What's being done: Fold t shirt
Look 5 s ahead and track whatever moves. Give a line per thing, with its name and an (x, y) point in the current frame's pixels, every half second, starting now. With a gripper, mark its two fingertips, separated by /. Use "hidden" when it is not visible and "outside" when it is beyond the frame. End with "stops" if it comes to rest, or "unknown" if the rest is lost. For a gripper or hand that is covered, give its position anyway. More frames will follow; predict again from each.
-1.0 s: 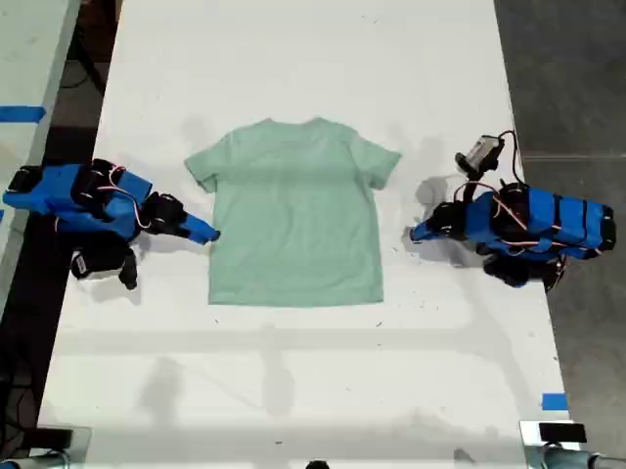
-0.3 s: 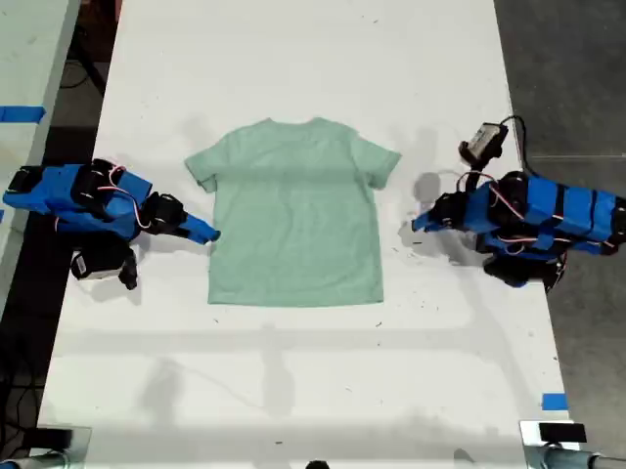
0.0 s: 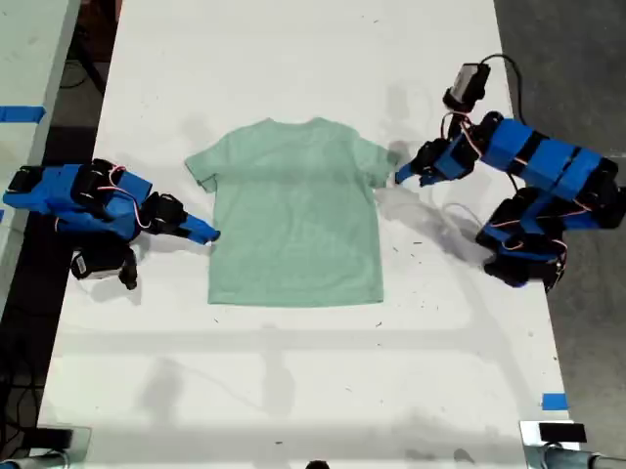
robot's right gripper: (416, 170)/(432, 175) (407, 142)/(422, 146) (399, 151)/(414, 155) (397, 154)/(400, 154) (331, 168)/(333, 168) (310, 183)/(323, 183) (382, 216)/(384, 216) (415, 248)/(418, 248) stops

